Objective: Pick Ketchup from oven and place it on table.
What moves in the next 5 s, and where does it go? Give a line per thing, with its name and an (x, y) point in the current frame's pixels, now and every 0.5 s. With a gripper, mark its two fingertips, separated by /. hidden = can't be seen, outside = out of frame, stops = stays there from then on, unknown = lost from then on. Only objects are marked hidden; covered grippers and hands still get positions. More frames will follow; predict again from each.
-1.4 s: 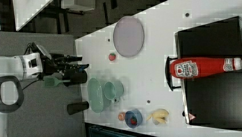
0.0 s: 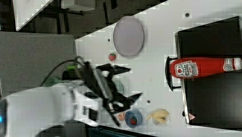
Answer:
red ketchup bottle: (203, 67) (203, 67) (207, 69) (205, 68) (194, 65) (183, 63) (156, 59) (105, 54) (115, 65) (131, 72) (141, 73)
black two-finger gripper: (131, 69)/(143, 93) (172, 60)/(178, 88) (184, 61)/(187, 84) (184, 62)/(186, 81) (173, 60)/(176, 79) (163, 59)/(167, 78) (139, 58)/(145, 75) (92, 59)/(104, 71) (105, 70)/(114, 79) (121, 76)/(129, 85) (128, 75)/(136, 85)

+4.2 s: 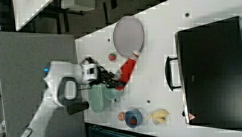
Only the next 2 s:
red ketchup bottle: (126, 72) (136, 73) (146, 73) (151, 74) (151, 74)
black two-finger gripper: (118, 76)/(126, 84) (124, 76)/(132, 85) (131, 75)/(139, 85) (120, 67)/(129, 78) (101, 58)/(112, 70)

